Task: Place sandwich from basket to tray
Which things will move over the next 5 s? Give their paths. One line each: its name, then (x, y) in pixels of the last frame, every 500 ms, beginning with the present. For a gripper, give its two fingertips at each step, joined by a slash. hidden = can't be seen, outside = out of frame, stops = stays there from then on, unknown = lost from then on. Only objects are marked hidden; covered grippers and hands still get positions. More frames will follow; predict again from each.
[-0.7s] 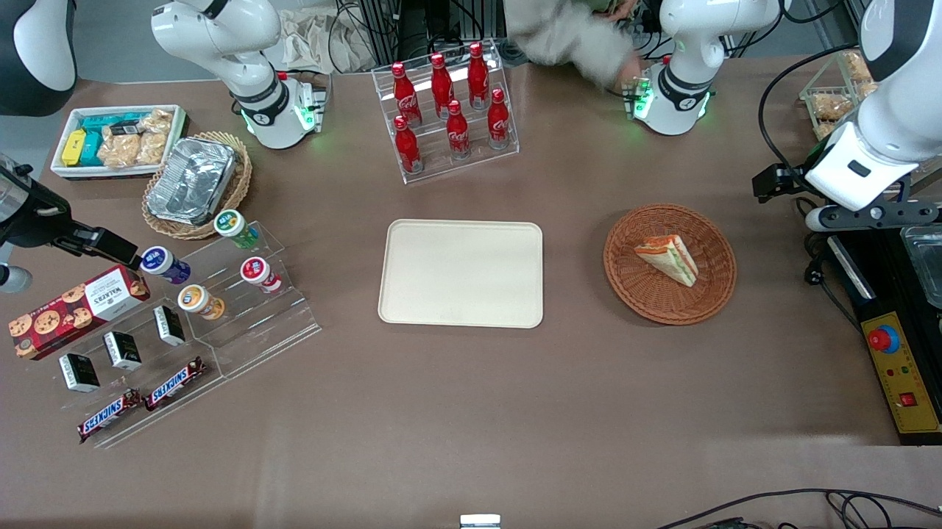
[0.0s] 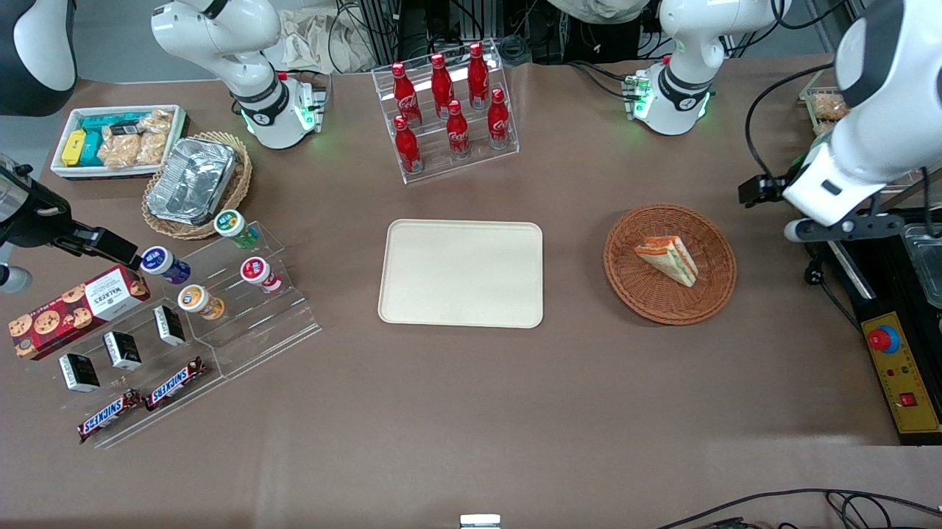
wrapped triangular sandwich: (670, 259) (670, 259) (670, 259) (670, 259) (670, 259) (670, 258) (678, 254) (687, 255) (688, 258) (672, 260) (632, 267)
gripper: (748, 203)/(805, 199) (710, 228)/(759, 219) (684, 251)/(721, 231) (669, 262)/(699, 237) (664, 270)/(690, 244) (661, 261)/(678, 244) (674, 253)/(679, 247) (688, 251)/(694, 246) (688, 248)/(694, 244) (670, 247)/(677, 243) (627, 240)/(635, 238)

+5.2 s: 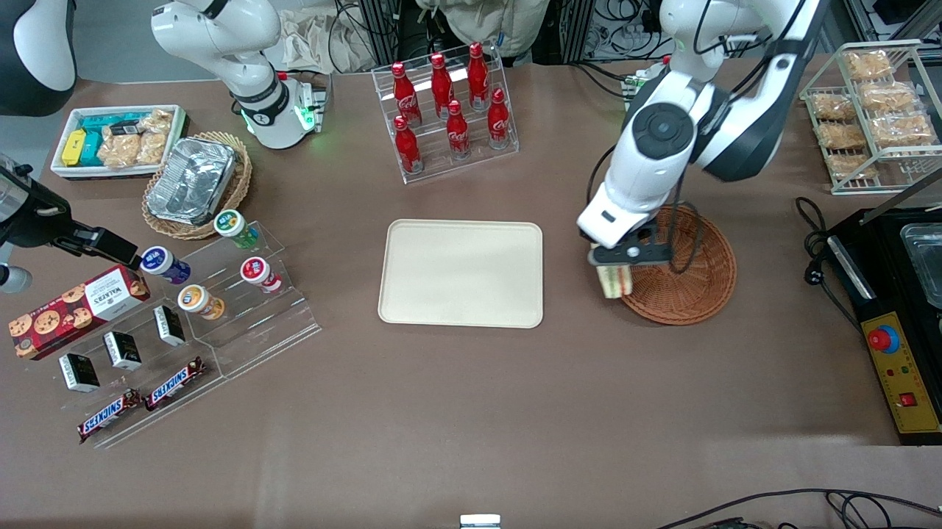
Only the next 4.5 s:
wrapped triangular sandwich: (614, 270) (553, 275) (530, 284) (524, 285) (518, 287) stops
gripper: (606, 246)/(614, 246) (550, 251)/(557, 252) (528, 262)/(535, 264) (524, 270)/(530, 272) (517, 272)/(523, 274) (508, 275)/(538, 281) (563, 282)/(608, 283) (639, 287)/(689, 279) (693, 272)/(745, 257) (727, 242)/(783, 227)

